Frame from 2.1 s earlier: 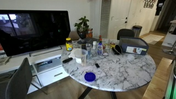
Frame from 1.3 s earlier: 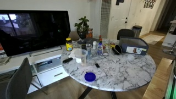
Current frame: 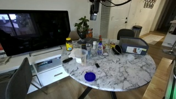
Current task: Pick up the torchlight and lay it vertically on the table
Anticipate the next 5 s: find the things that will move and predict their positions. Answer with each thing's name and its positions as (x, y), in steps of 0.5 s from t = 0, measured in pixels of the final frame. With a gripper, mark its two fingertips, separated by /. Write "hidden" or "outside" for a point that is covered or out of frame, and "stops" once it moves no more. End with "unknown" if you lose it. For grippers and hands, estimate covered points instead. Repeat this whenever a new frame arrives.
black and yellow torchlight: (84, 52) (84, 52) (84, 52) (84, 52) (84, 52) (84, 52) (85, 51) (89, 50) (98, 50) (104, 48) (106, 46)
gripper: (92, 20)/(94, 20) (88, 31)/(87, 33) (87, 35)/(84, 37) (87, 36)/(83, 38) (86, 41)/(81, 43) (86, 42)/(80, 44) (84, 43)/(81, 44) (89, 43)/(85, 44) (97, 43)/(95, 45) (103, 40)/(103, 43) (105, 38)/(108, 40)

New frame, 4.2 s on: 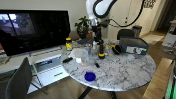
black and yellow torchlight: (101, 50) (105, 47) (106, 46) (104, 46) (103, 47) (101, 54) (99, 58) (100, 58) (105, 60) (109, 62) (110, 62)
small black clip: (97, 65) (97, 65) (97, 65) (97, 65) (97, 65) (97, 66) (93, 68) stops
gripper: (100, 42)/(99, 45) (104, 39)/(105, 42) (105, 37)/(109, 40) (103, 38)/(108, 40) (101, 38)/(107, 40) (100, 46)/(105, 48) (99, 49)/(103, 51) (103, 49)/(106, 51) (111, 55)/(115, 57) (114, 58)/(118, 60) (115, 59)/(119, 61)

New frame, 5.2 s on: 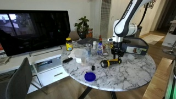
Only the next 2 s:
gripper: (115, 59)/(119, 61) (114, 58)/(118, 60) (110, 55)/(116, 58) (107, 50)/(112, 53) (113, 47)/(118, 48)

